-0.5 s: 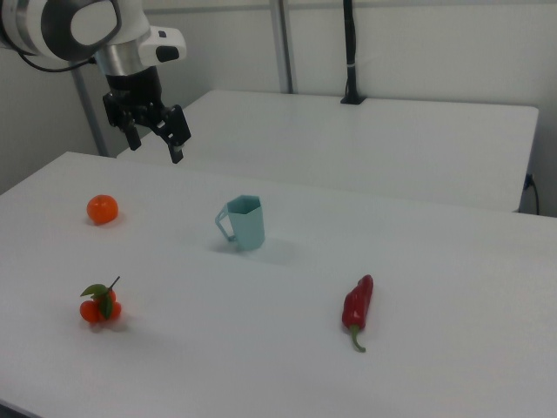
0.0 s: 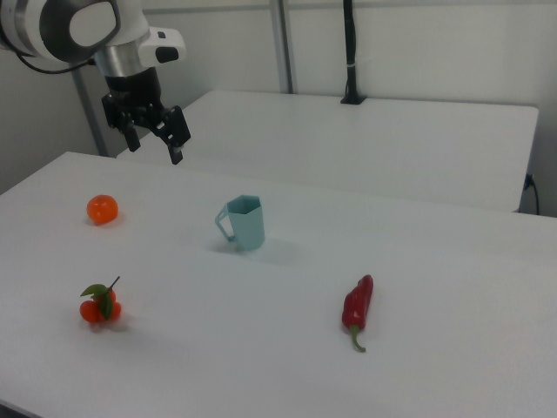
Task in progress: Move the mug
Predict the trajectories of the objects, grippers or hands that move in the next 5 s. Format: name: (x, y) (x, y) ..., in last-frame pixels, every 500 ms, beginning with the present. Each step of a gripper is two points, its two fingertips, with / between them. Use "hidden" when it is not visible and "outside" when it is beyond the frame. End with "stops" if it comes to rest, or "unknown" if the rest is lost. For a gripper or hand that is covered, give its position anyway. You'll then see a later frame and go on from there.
light blue hexagonal mug: (243, 223) (243, 223) (243, 223) (243, 223) (243, 223) (243, 223) (245, 223) (248, 223) (250, 223) (247, 214) (243, 204)
gripper: (178, 161)/(139, 150) (177, 169)/(139, 158) (172, 172)/(152, 150) (188, 187)/(180, 161) (211, 219)/(205, 194) (224, 242)/(218, 218) (232, 250)/(226, 230) (233, 247)/(229, 235) (234, 243)/(232, 238) (234, 243)/(232, 237) (232, 233)/(230, 227)

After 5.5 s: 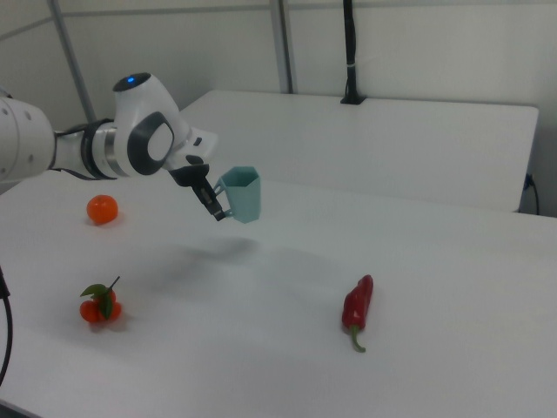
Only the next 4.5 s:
light blue hexagonal mug: (239, 194) (219, 187) (214, 232) (210, 279) (208, 301) stops
gripper: (223, 218)/(220, 213) (204, 215)/(198, 212) (197, 248)/(188, 246) (204, 299)/(193, 298) (203, 335)/(193, 333) (203, 336)/(193, 334) (201, 357)/(181, 353) (205, 354)/(166, 346) (186, 262)/(144, 252) (159, 169)/(124, 157)

